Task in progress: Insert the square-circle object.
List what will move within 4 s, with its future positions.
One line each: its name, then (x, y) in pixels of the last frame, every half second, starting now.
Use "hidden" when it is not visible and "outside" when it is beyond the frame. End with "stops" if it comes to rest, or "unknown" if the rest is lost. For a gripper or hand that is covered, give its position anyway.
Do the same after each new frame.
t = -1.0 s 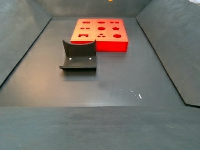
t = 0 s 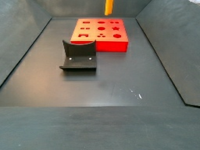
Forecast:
yellow two-pronged square-circle peg: (109, 6) (112, 8) (114, 7) (115, 7) (116, 8) (116, 8) (117, 9) (115, 10) (116, 11)

